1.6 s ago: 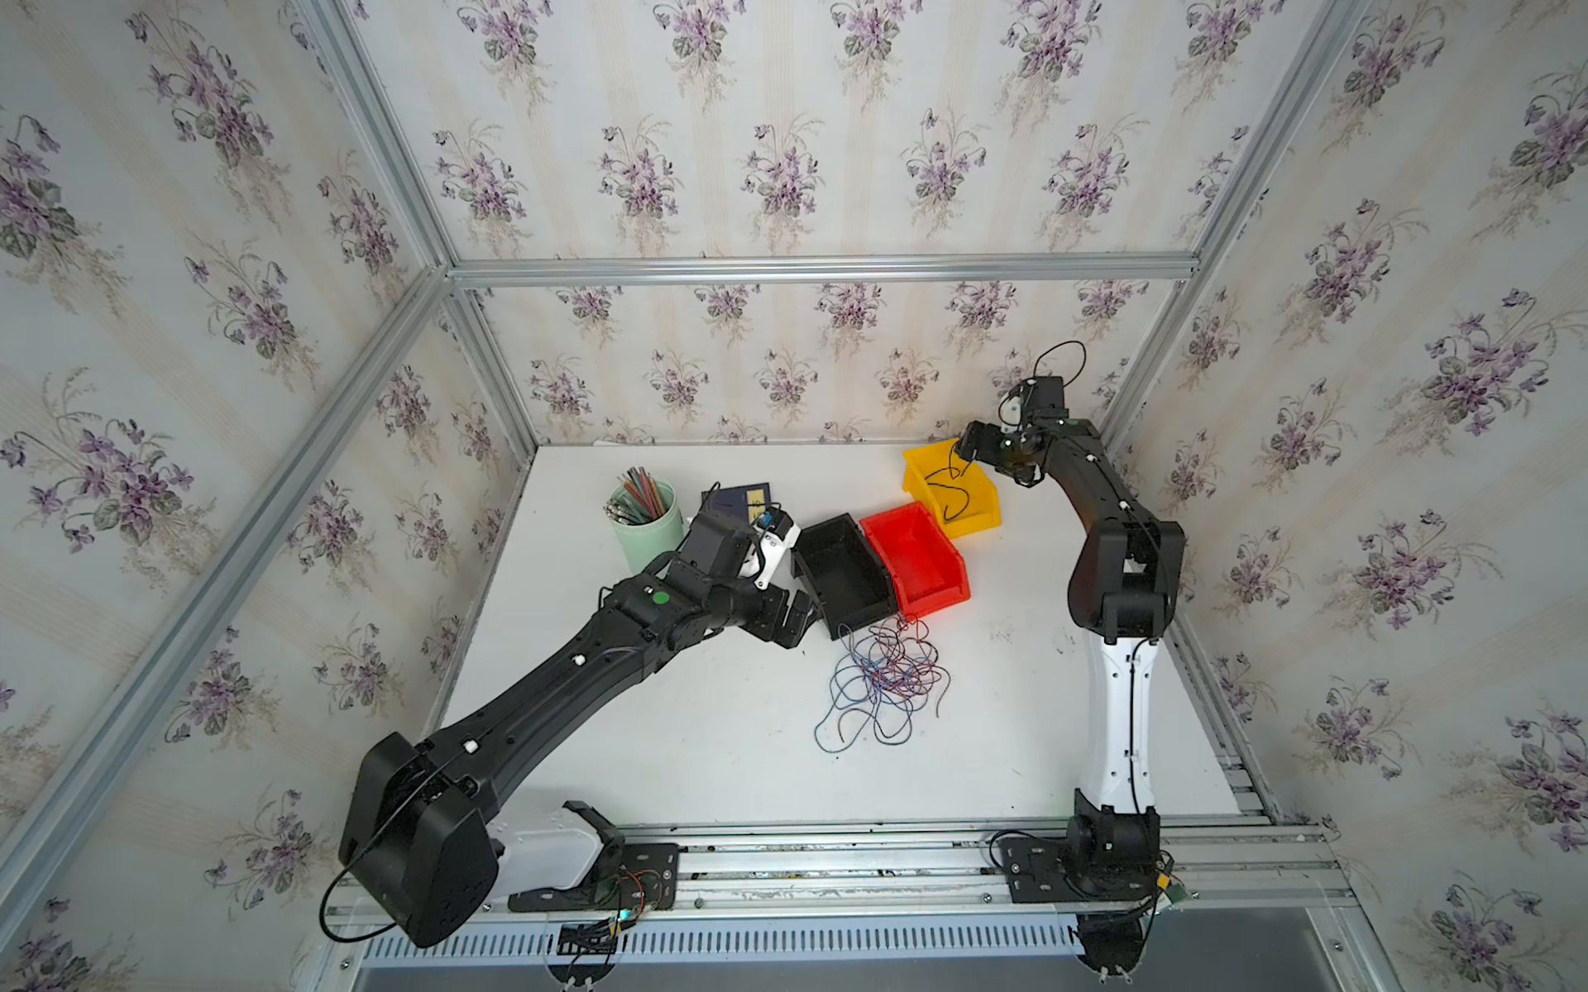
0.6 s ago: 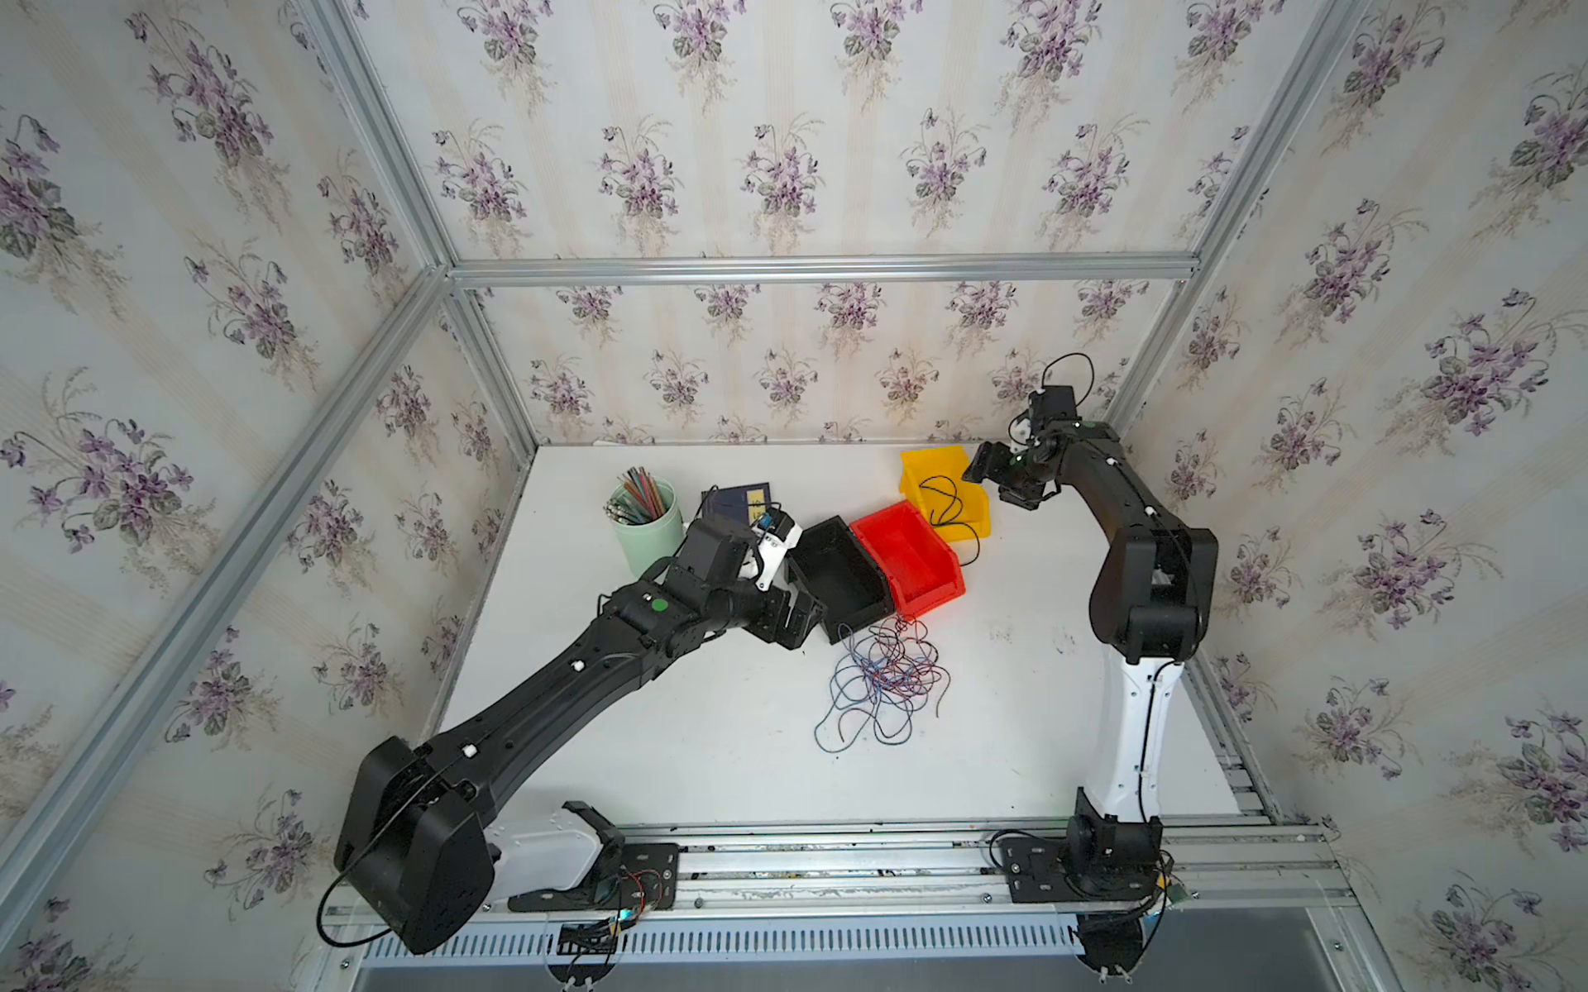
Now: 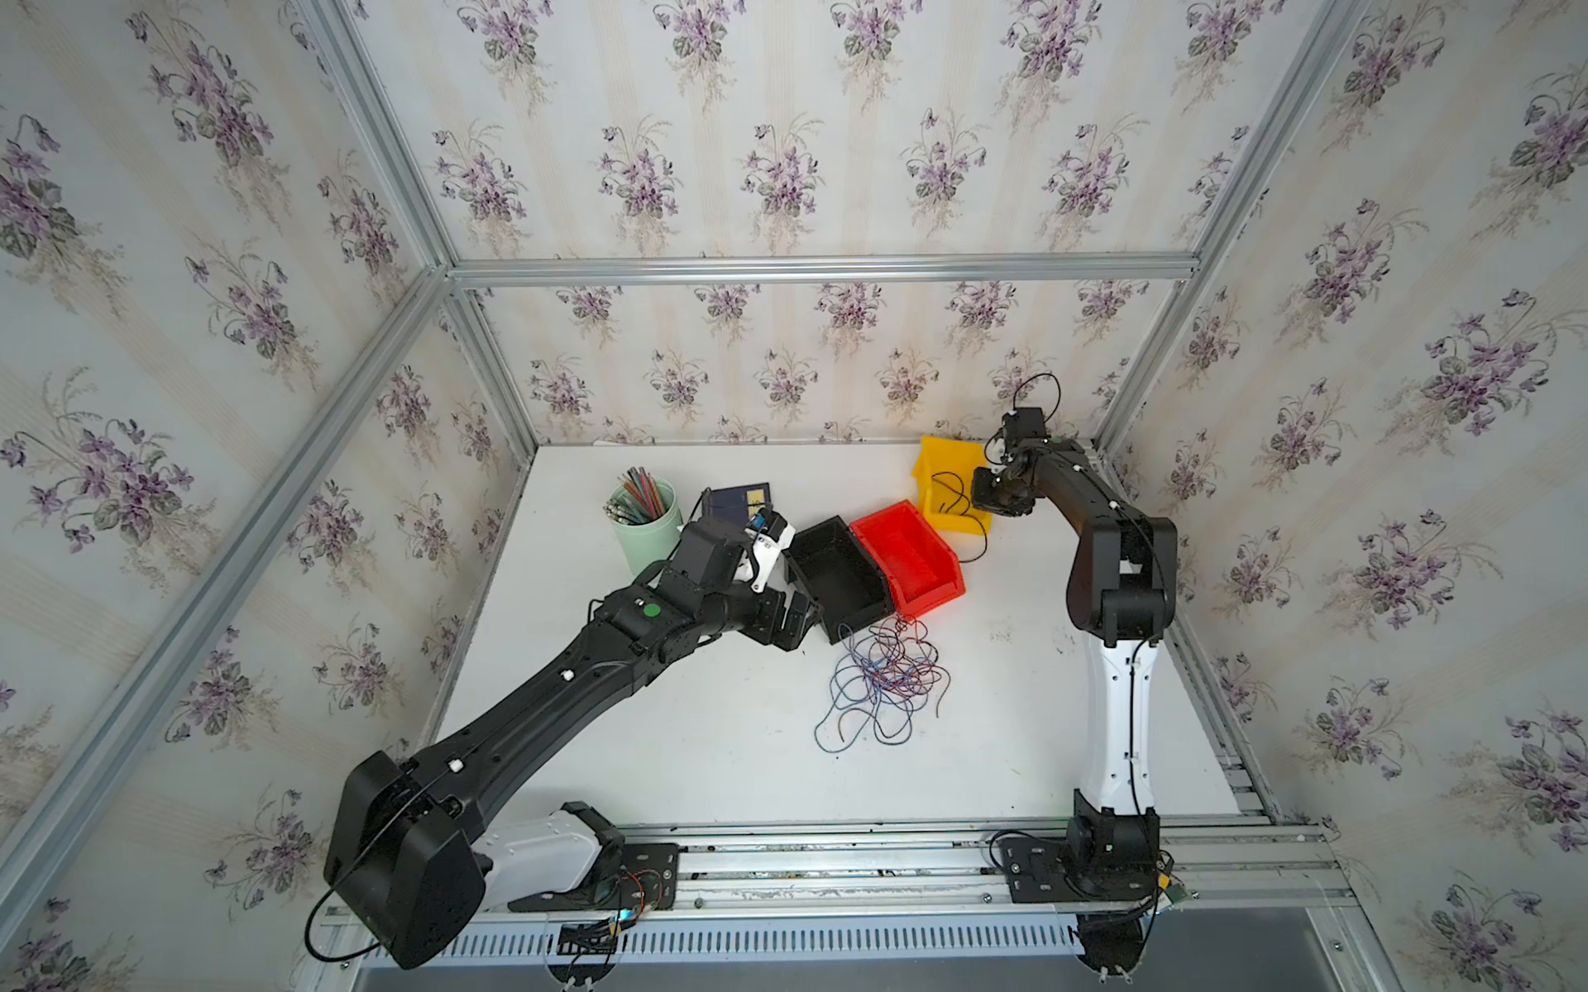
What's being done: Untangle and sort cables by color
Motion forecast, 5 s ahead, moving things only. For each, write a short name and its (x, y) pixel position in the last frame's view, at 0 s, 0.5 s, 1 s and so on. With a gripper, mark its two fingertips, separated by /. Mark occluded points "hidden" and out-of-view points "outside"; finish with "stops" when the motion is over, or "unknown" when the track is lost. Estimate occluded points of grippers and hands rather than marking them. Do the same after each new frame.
yellow bin: (953, 484) (964, 506) (976, 528) (985, 546) stops
black cable: (960, 511) (966, 533) (973, 555) (978, 573) (980, 572) (980, 570) (981, 560) (982, 549) stops
robot's left gripper: (767, 588)/(821, 612) (779, 586)/(831, 610) (800, 581)/(848, 610) (839, 580)/(884, 617) (828, 592)/(871, 633) (813, 600)/(858, 643) (815, 600)/(859, 642) (814, 599)/(859, 640) (807, 599)/(854, 638) stops
robot's right gripper: (978, 504)/(986, 506) (1003, 536)/(1011, 537) (1012, 571)/(1021, 571) (993, 564)/(1034, 582) (979, 629)/(995, 649) (982, 619)/(993, 634) (995, 604)/(996, 605) (1005, 543)/(1007, 544) (984, 543)/(985, 543) (972, 552)/(974, 552) (966, 540)/(990, 548)

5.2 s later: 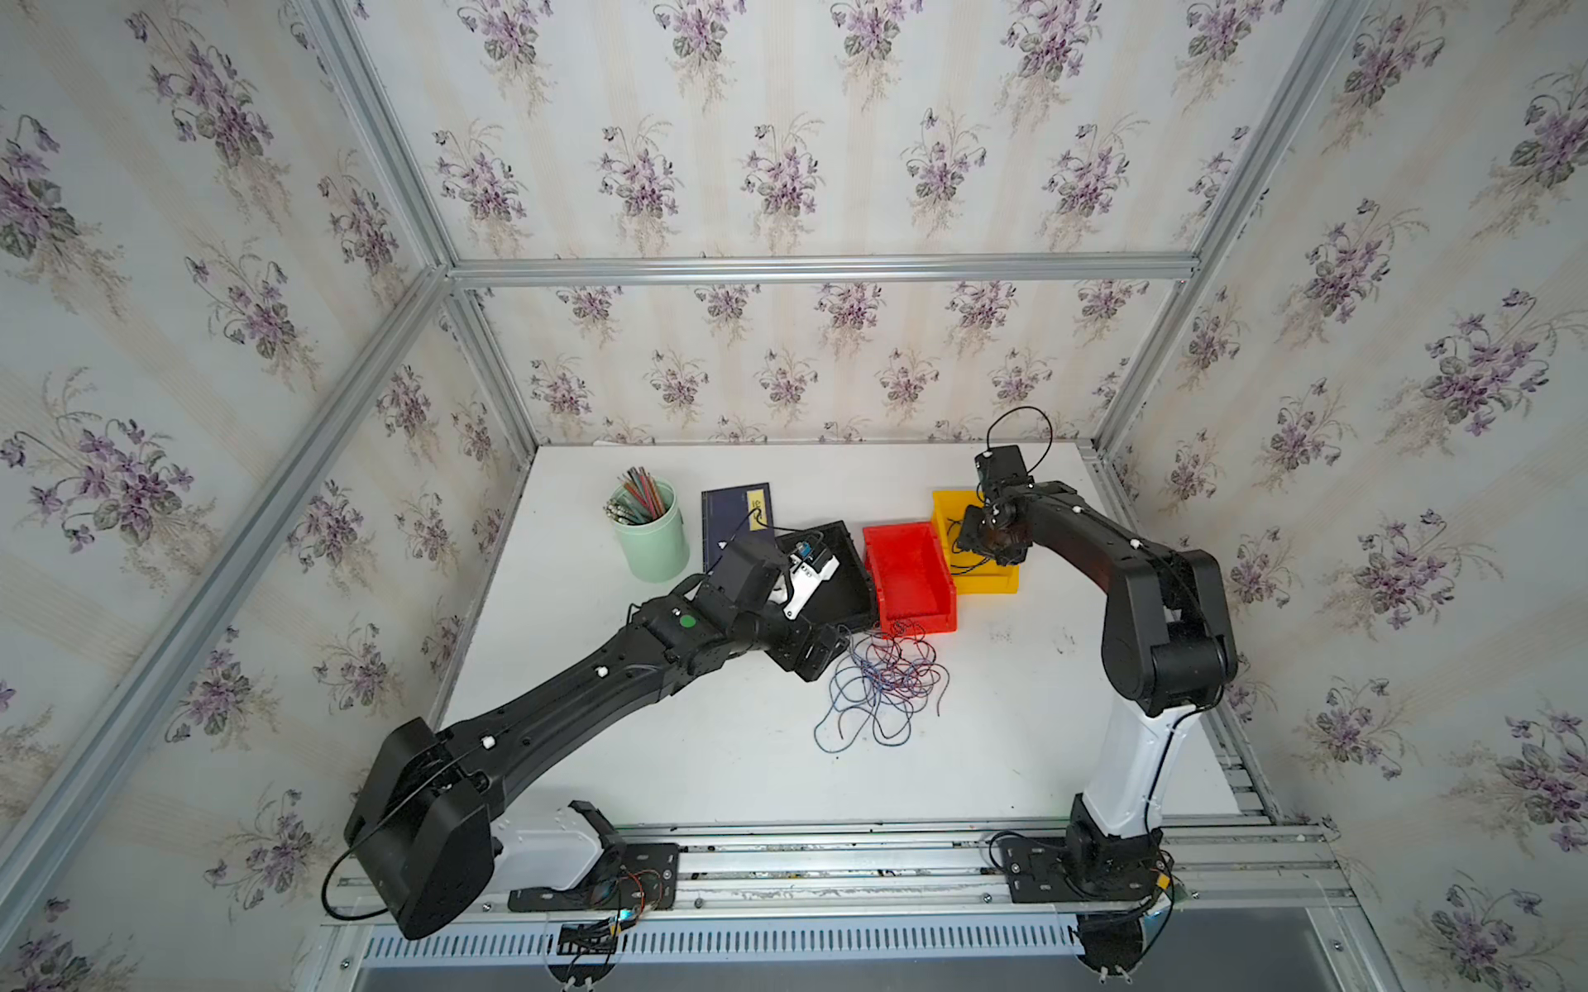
robot's left gripper: (799, 607)/(846, 646) (798, 607)/(846, 645) (800, 604)/(849, 641) (803, 601)/(851, 638) (864, 533)/(906, 573) (942, 484)/(970, 531) (967, 505)/(977, 528) (976, 516)/(977, 518) (972, 505)/(973, 507) (985, 518)/(993, 528) (980, 516)/(1000, 540)
robot's right gripper: (966, 541)/(994, 550) (973, 508)/(1005, 518) (965, 500)/(997, 508) (970, 478)/(1013, 489) (976, 473)/(1016, 491) (969, 493)/(1008, 512) (966, 497)/(1005, 517) (988, 463)/(1026, 494) (1013, 463)/(1048, 498) (1008, 479)/(1043, 514) (1006, 483)/(1041, 517)

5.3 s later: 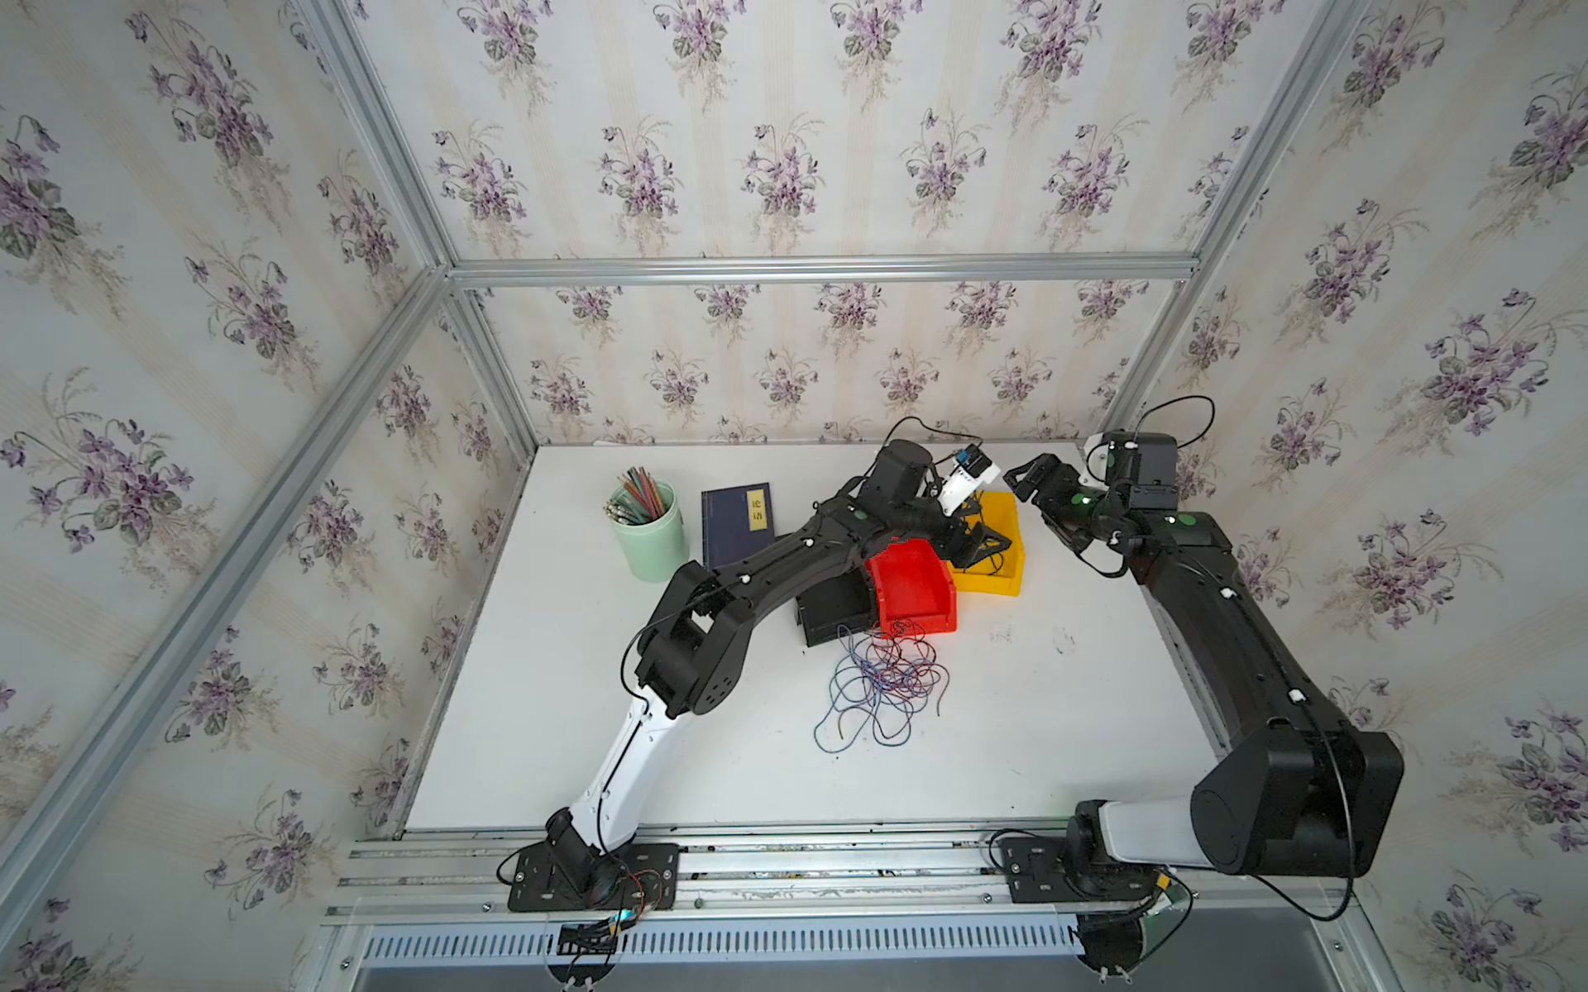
short black cable: (973, 551) (949, 574) (925, 589) (905, 594) (901, 600) (902, 600) stops
robot's left gripper: (982, 510)/(1010, 545) (941, 552)/(972, 575) (935, 556)/(962, 577) (859, 573)/(893, 599) (839, 582)/(874, 609) (837, 583)/(872, 610) (837, 582)/(872, 610) (831, 587)/(868, 616) (818, 595)/(855, 625) stops
robot's right gripper: (1009, 476)/(1043, 511) (995, 495)/(1029, 532) (971, 538)/(992, 576) (938, 554)/(964, 575) (940, 556)/(952, 564) (947, 559)/(949, 560) (946, 529)/(962, 538) (893, 579)/(921, 596) (885, 579)/(911, 595) (894, 553)/(921, 567) (908, 615)/(937, 623)

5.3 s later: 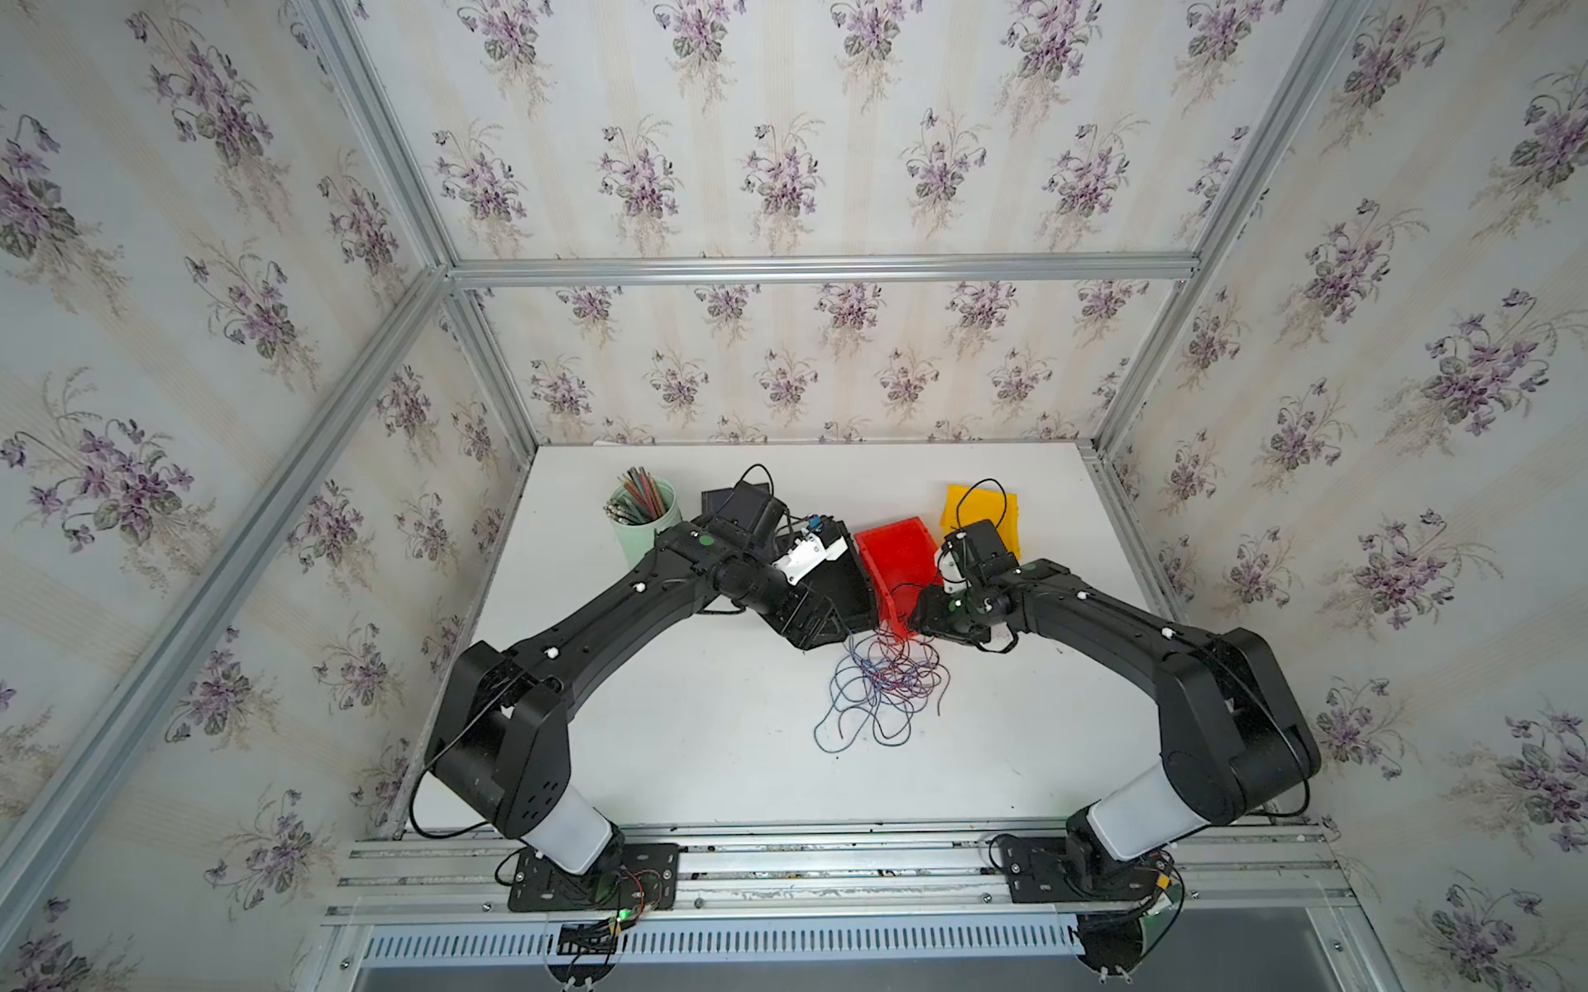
thin black cable: (893, 675) (898, 662) (923, 603) (933, 582) (937, 572) (942, 543) (867, 565) (812, 613) (832, 614) stops
red cable: (898, 670) (901, 655) (923, 605) (929, 591) (932, 586) (927, 559) (875, 565) (846, 601) (860, 620) (858, 627) (856, 634)
robot's left gripper: (810, 605)/(845, 636) (809, 603)/(846, 635) (864, 596)/(892, 643) (910, 586)/(934, 640) (933, 592)/(947, 617) (942, 556)/(943, 558) (839, 518)/(840, 521) (807, 567)/(808, 570) (826, 571)/(827, 574) stops
robot's right gripper: (909, 624)/(934, 630) (924, 601)/(926, 601) (957, 528)/(958, 529) (960, 513)/(961, 514) (959, 508)/(959, 509) (985, 451)/(986, 452) (946, 492)/(947, 493) (922, 603)/(934, 609) (914, 580)/(953, 586) (885, 598)/(905, 576) (862, 601)/(874, 568)

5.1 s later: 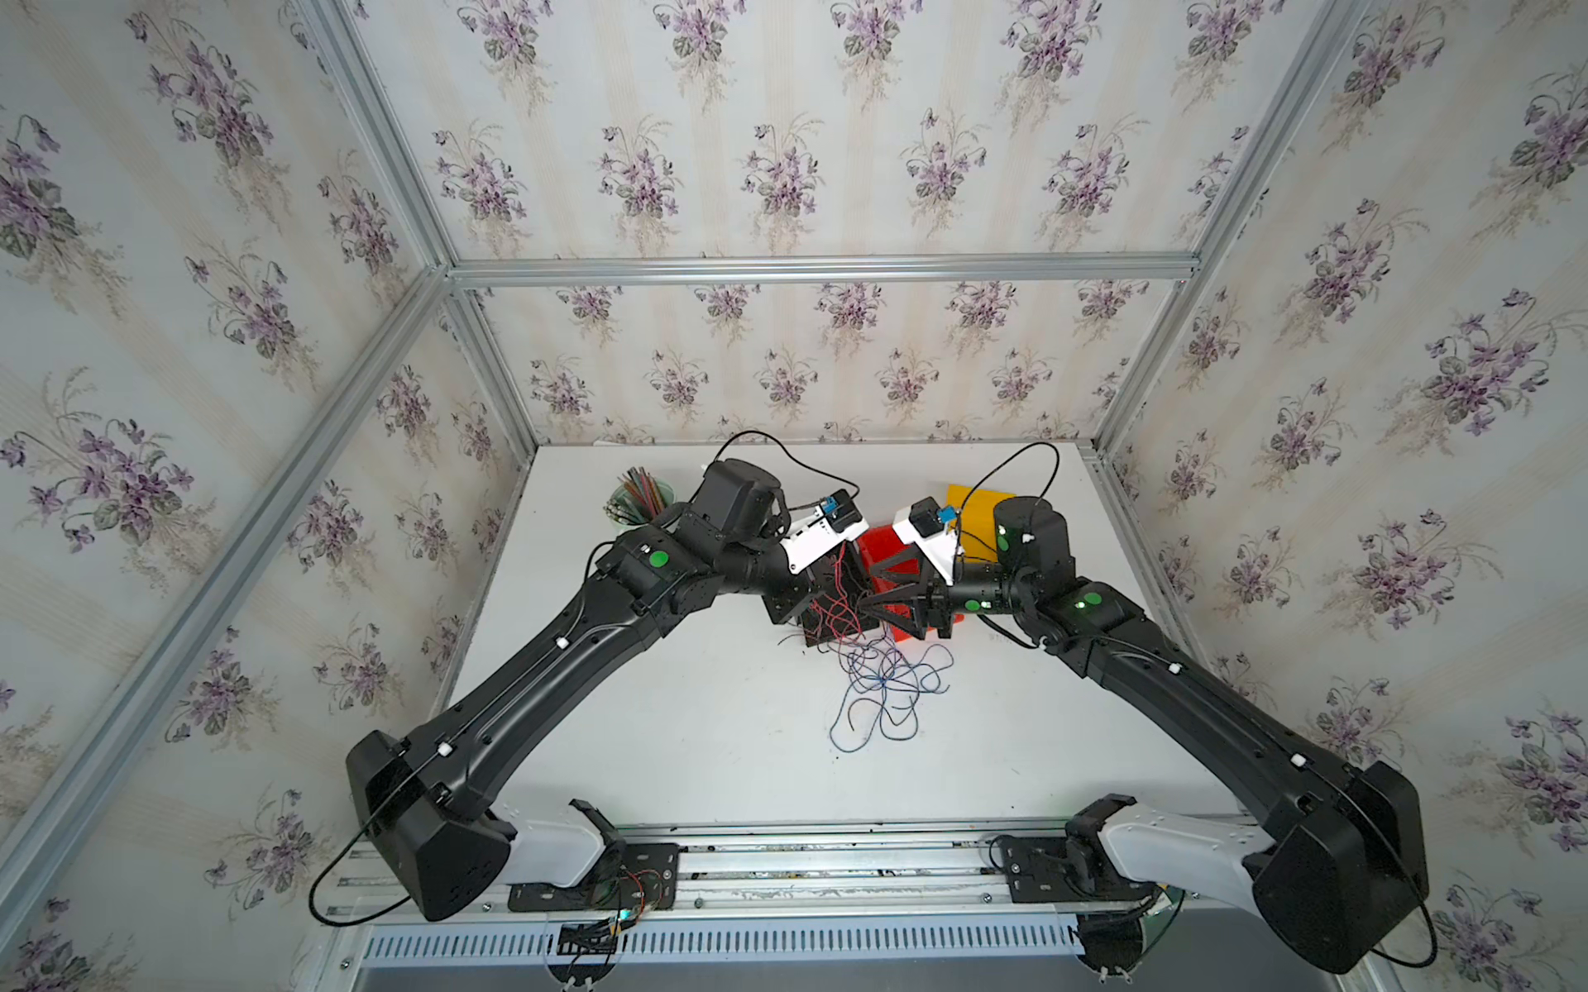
thin black cable: (839, 620) (844, 625) (873, 580) (888, 541) (926, 451) (975, 385) (990, 372) (997, 372) (1063, 356) (1119, 353) (1009, 438)
red cable: (856, 635) (851, 642) (871, 662) (844, 684) (844, 683) (846, 680) (846, 680) (846, 680) (844, 682) (839, 686) (829, 692)
blue cable: (886, 692) (886, 692) (886, 692) (881, 692) (882, 684) (885, 674) (888, 674) (890, 676) (878, 679) (855, 682) (828, 682)
robot's left gripper: (837, 573)/(838, 575) (839, 572)/(841, 576) (809, 567)/(837, 607) (825, 496)/(865, 547) (832, 524)/(868, 574) (842, 530)/(877, 579) (879, 544)/(904, 592) (928, 549)/(939, 572) (868, 569)/(869, 571) (753, 587)/(755, 588) (724, 588)/(735, 594)
robot's right gripper: (861, 604)/(870, 572) (860, 580)/(860, 580) (879, 484)/(881, 482) (893, 449)/(894, 448) (943, 363)/(945, 362) (1045, 214)/(1047, 213) (1026, 261)/(1028, 261) (1053, 221)/(1054, 220) (1130, 211)/(1132, 211) (1142, 260)/(1143, 260) (1054, 361)/(1055, 362)

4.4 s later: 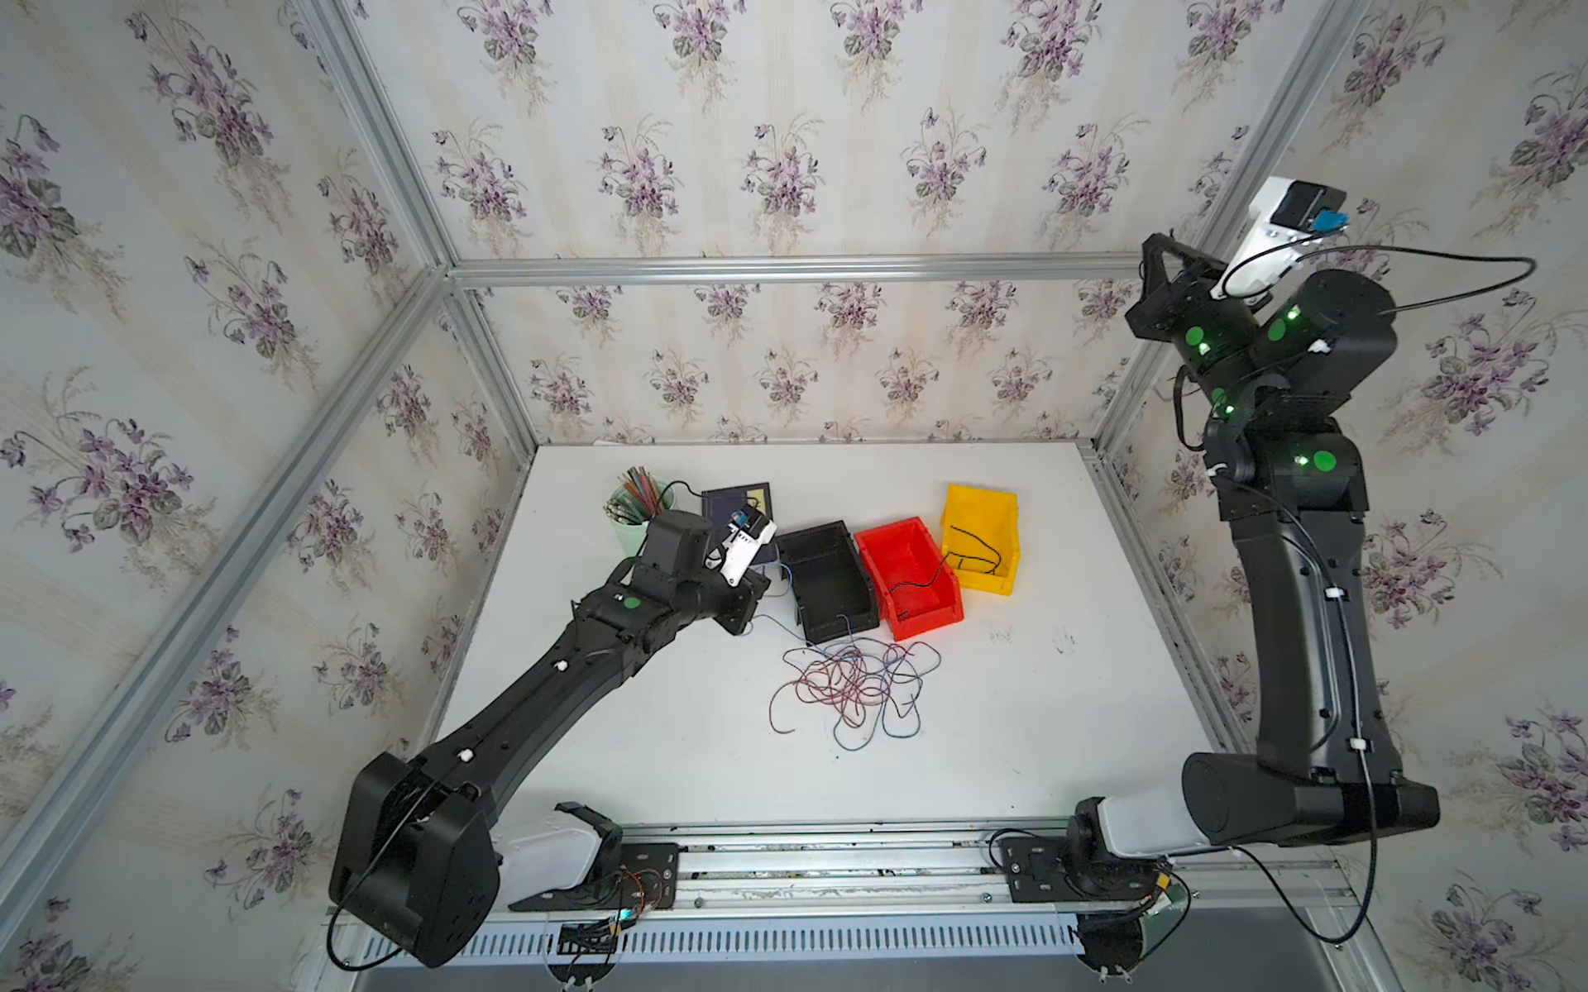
thin black cable: (1146, 335) (1007, 427) (1015, 486) (1000, 501) (975, 524) (975, 539) (975, 541) stops
blue cable: (861, 682) (829, 680) stops
robot's left gripper: (765, 583)/(767, 584) (727, 590)/(735, 595) (721, 585)/(743, 598) (722, 583)/(746, 597) (722, 585)/(748, 598) stops
robot's right gripper: (1152, 242)/(1154, 242) (1068, 343)/(1069, 343) (1027, 397)/(1028, 397) (1015, 421)/(1016, 421) (990, 470)/(991, 471) (962, 505)/(968, 506) (935, 515)/(961, 520) (932, 561)/(945, 566) stops

